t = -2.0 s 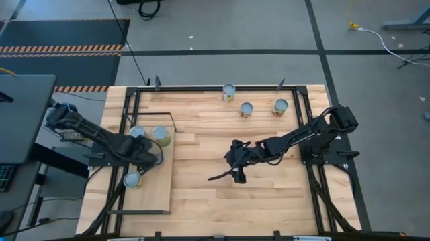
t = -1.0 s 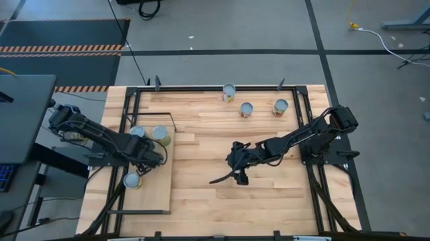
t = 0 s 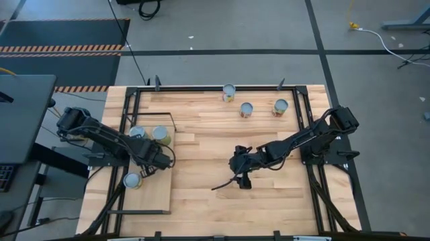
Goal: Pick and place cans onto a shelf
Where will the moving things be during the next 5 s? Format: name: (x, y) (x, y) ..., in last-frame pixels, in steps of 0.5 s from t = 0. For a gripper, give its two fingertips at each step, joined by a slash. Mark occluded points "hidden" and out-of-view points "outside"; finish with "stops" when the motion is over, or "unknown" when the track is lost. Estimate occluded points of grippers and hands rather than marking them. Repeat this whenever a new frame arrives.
robot's left gripper: (141, 158)/(141, 158) (141, 157)/(141, 157) (144, 156)/(144, 156) (156, 158)/(156, 158) (161, 159)/(161, 159) (160, 159)/(160, 159) (163, 157)/(164, 158) (168, 149)/(170, 155) (188, 142)/(195, 157) (225, 147)/(227, 164) (225, 147)/(227, 163)
robot's right gripper: (230, 180)/(229, 164) (230, 180)/(229, 164) (230, 180)/(229, 164) (231, 180)/(229, 164) (231, 180)/(229, 164) (230, 180)/(228, 165) (226, 180)/(223, 163) (235, 155)/(237, 138) (269, 110)/(281, 100) (250, 107)/(261, 99) (241, 114)/(249, 103)

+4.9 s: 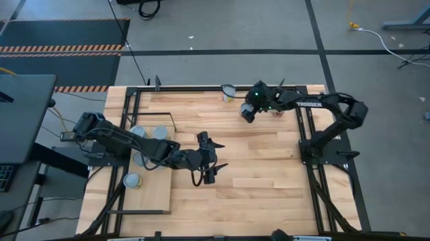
small can with red-brown label: (246, 110) (232, 132) (219, 154) (205, 176) (205, 182) (205, 184) (208, 186) (213, 190) (216, 193) hidden hidden
robot's left gripper: (224, 147)/(227, 163) (224, 148)/(227, 165) (216, 142)/(218, 160) (196, 155)/(196, 172) (176, 177)/(177, 193) (182, 177)/(185, 192) (194, 180)/(199, 194) (200, 180)/(203, 194) (205, 185)/(207, 198) (210, 183)/(211, 200) (208, 185)/(209, 197)
robot's right gripper: (242, 113)/(250, 102) (239, 117)/(246, 108) (224, 143)/(227, 133) (205, 184)/(202, 171) (205, 191)/(200, 176) (220, 180)/(217, 165) (236, 173)/(236, 158) (235, 175)/(235, 161) (226, 188)/(224, 173) (215, 190)/(214, 175) (218, 188)/(217, 174)

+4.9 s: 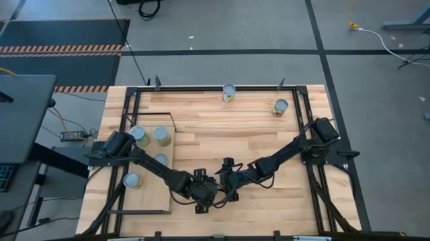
robot's left gripper: (210, 186)/(211, 198) (185, 180)/(185, 194) (170, 163)/(174, 175) (153, 168)/(164, 174) (152, 173)/(162, 179) (155, 174)/(165, 182) (155, 174)/(165, 184) (157, 175)/(165, 184) (155, 174)/(166, 186) (150, 177)/(161, 187) (149, 179)/(157, 189)
robot's right gripper: (217, 189)/(215, 174) (220, 187)/(219, 172) (218, 184)/(219, 170) (217, 178)/(218, 164) (220, 179)/(220, 166) (221, 182)/(222, 168) (222, 184)/(223, 170) stops

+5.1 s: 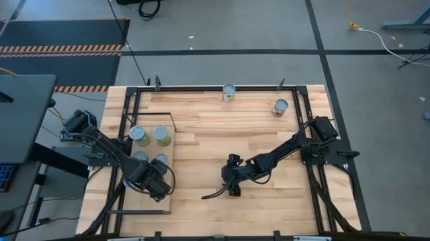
robot's left gripper: (149, 180)/(157, 189) (147, 186)/(151, 192) (157, 172)/(163, 180) (157, 179)/(157, 179) (157, 184)/(157, 184) (155, 186)/(155, 186) (152, 177)/(152, 177) (156, 180)/(156, 180) (159, 184)/(159, 184) (157, 185)/(157, 185) (190, 179)/(190, 179)
robot's right gripper: (223, 185)/(223, 171) (223, 185)/(223, 171) (223, 185)/(223, 171) (223, 185)/(223, 171) (223, 185)/(223, 171) (223, 185)/(223, 171) (223, 185)/(223, 171) (223, 185)/(223, 171) (223, 185)/(223, 172) (225, 185)/(224, 171) (229, 141)/(234, 127)

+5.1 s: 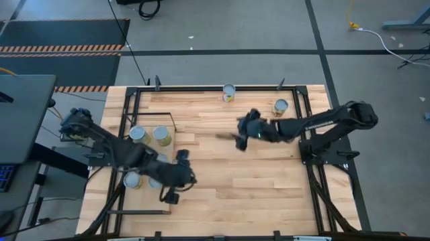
can with yellow and red label: (229, 93) (229, 93) (229, 93) (226, 100) (214, 124) (208, 157) (211, 181) (214, 187) stops
robot's left gripper: (196, 181)/(196, 181) (209, 159)/(209, 159) (210, 152)/(210, 153) (211, 150)/(211, 150) (202, 143)/(202, 143) (170, 155)/(172, 164) (185, 170)/(187, 181) (202, 178)/(202, 191) (212, 181)/(207, 197) (215, 179)/(210, 195) (214, 180)/(211, 197)
robot's right gripper: (230, 134)/(236, 121) (229, 103)/(236, 90) (223, 93)/(228, 80) (224, 96)/(229, 85) (212, 120)/(212, 111) (204, 165)/(201, 153) (210, 193)/(204, 179) (217, 195)/(211, 178) (226, 178)/(225, 161) (219, 183)/(219, 166) (218, 185)/(217, 168)

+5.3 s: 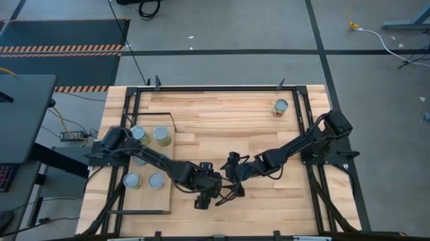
can with yellow and red label: (213, 189) hidden hidden hidden hidden hidden hidden hidden hidden hidden (128, 206)
robot's left gripper: (213, 181)/(211, 197) (210, 185)/(207, 199) (189, 183)/(193, 197) (156, 179)/(166, 189) (125, 186)/(138, 192) (121, 191)/(133, 198) (123, 195)/(135, 202) (120, 196)/(134, 205) (121, 197)/(135, 207) (127, 185)/(140, 193) (166, 165)/(168, 169)
robot's right gripper: (222, 187)/(220, 170) (229, 183)/(228, 166) (235, 172)/(237, 154) (235, 175)/(237, 158) (235, 177)/(236, 159) (236, 179)/(237, 161) (236, 179)/(237, 161) (236, 179)/(237, 161) (236, 179)/(237, 161) (235, 175)/(237, 158) (243, 148)/(249, 131)

